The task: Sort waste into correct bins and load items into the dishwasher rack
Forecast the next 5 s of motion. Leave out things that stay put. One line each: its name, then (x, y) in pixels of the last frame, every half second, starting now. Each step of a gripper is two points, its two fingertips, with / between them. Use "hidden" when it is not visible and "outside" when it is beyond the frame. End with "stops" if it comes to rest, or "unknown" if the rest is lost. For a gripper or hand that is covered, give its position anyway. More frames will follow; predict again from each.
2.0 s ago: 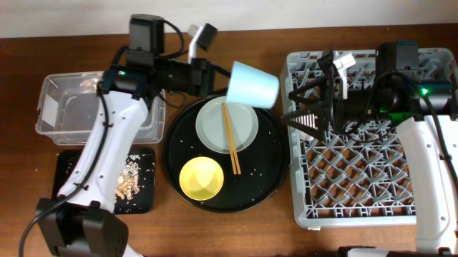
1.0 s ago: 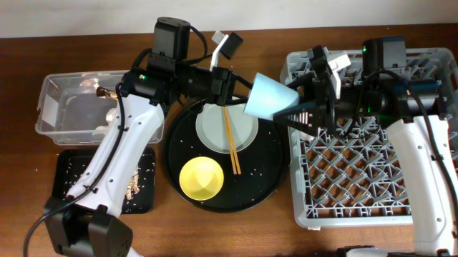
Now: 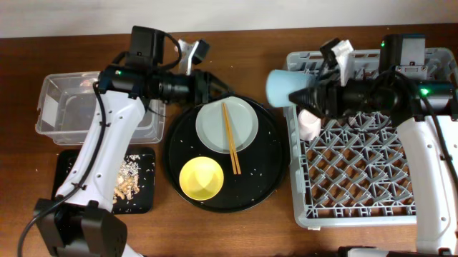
light blue cup: (290, 89) (336, 87) (336, 82) (325, 87) hidden (325, 89) stops
robot's left gripper: (224, 94)/(232, 92) (210, 110)/(223, 108) (209, 110)/(222, 109) (207, 110)/(220, 109) (174, 102)/(188, 100) (101, 119)/(139, 104) stops
robot's right gripper: (293, 96)/(304, 88) (339, 91)/(359, 90) (330, 83)/(348, 82) (320, 88)/(347, 87) (298, 96)/(320, 93) (234, 129)/(248, 122) (230, 140)/(241, 135) (232, 146)/(243, 141) (235, 146)/(240, 143) (232, 134)/(238, 131) (233, 142)/(240, 139)

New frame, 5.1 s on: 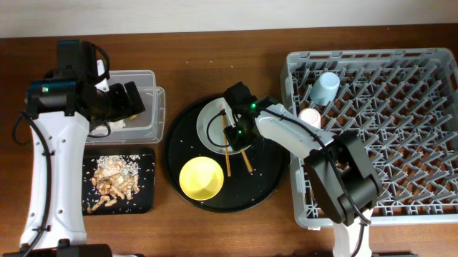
wooden chopstick: (236, 137) (245, 121) (309, 129) (343, 137) stops
wooden chopstick: (226, 140) (213, 153) stops
robot's right gripper: (236, 142)/(238, 141) (247, 124)/(247, 124) (335, 130)/(335, 130) (343, 137)/(351, 138) (320, 136)/(332, 137) (261, 149)/(271, 143) (246, 163)/(253, 153) (243, 162)/(250, 153) (243, 179)/(251, 168) (241, 184)/(250, 172) (237, 169)/(247, 156)

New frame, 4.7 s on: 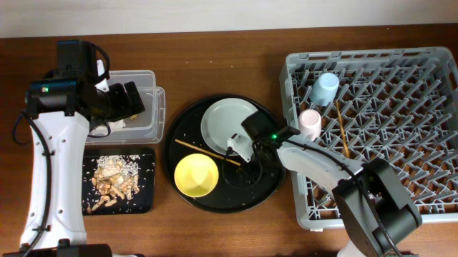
wooden chopstick: (213, 154) (213, 155) (213, 155) (213, 155) (216, 151) (219, 148) (212, 153) (221, 134) (301, 115) (357, 111) (357, 117)
robot's right gripper: (241, 179)/(251, 167) (238, 170)/(248, 157) (239, 173)/(249, 160) (241, 169)/(246, 162) (246, 164)/(247, 163) (250, 168)/(250, 168) (241, 176)/(241, 176) (245, 156)/(245, 155) (324, 136)/(324, 136) (364, 141)/(365, 141) (357, 144)/(357, 144)

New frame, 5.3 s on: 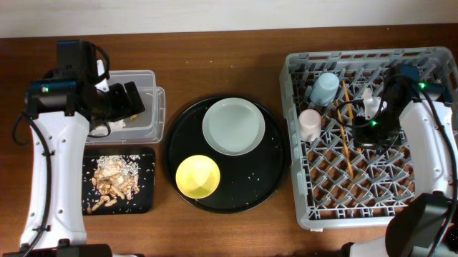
wooden chopstick: (351, 118) (343, 133) stops
yellow bowl: (198, 176) (198, 176) (198, 176) (198, 176) (198, 176) (203, 173) (204, 172) (204, 172) (212, 174) (230, 152) (286, 108)
robot's right gripper: (356, 145)/(357, 145) (352, 143)/(361, 144) (281, 142)/(292, 141) (195, 173)/(223, 162) (176, 192)/(187, 183) (185, 185)/(185, 185) (186, 187)/(188, 185) (189, 190)/(194, 187) (194, 189)/(194, 189) (203, 172)/(204, 172) (302, 119)/(302, 119)

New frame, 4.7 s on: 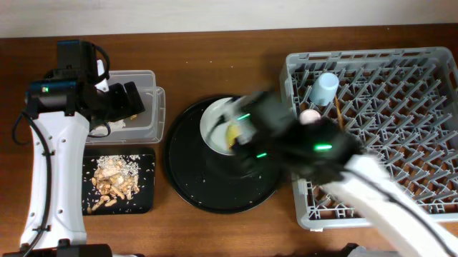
yellow bowl: (240, 136) (316, 89) (361, 67) (364, 75) (375, 85) (381, 99) (381, 99) (381, 99) (381, 99) hidden hidden
pale grey plate: (231, 126) (231, 126) (231, 126) (231, 126) (231, 126) (231, 126) (231, 126) (231, 126) (231, 126) (254, 121) (292, 111)
robot's right gripper: (234, 150)/(234, 150) (340, 94)/(340, 94) (370, 68)/(370, 68) (365, 77)/(365, 77) (382, 94)/(382, 94) (392, 110)/(392, 110) (312, 99)/(316, 99) (242, 124)/(271, 119) (254, 127)/(264, 126) (258, 127)/(258, 127) (277, 102)/(277, 102)

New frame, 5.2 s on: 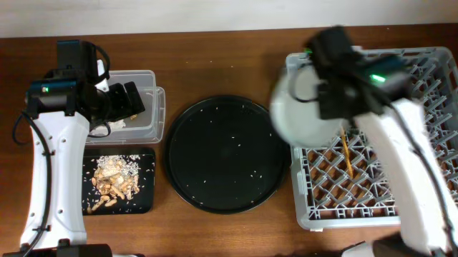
pale grey plate: (308, 107) (373, 117) (371, 120) (362, 122) (352, 119) (352, 116) stops
robot's right gripper: (345, 103)/(346, 103) (417, 105)/(417, 105) (405, 103)/(405, 103) (392, 106)/(392, 106) (374, 104)/(378, 104) (356, 103)/(382, 99) (305, 81)/(341, 84) (301, 80)/(337, 84) (272, 93)/(310, 86) (375, 181)/(431, 154) (384, 197)/(440, 186)

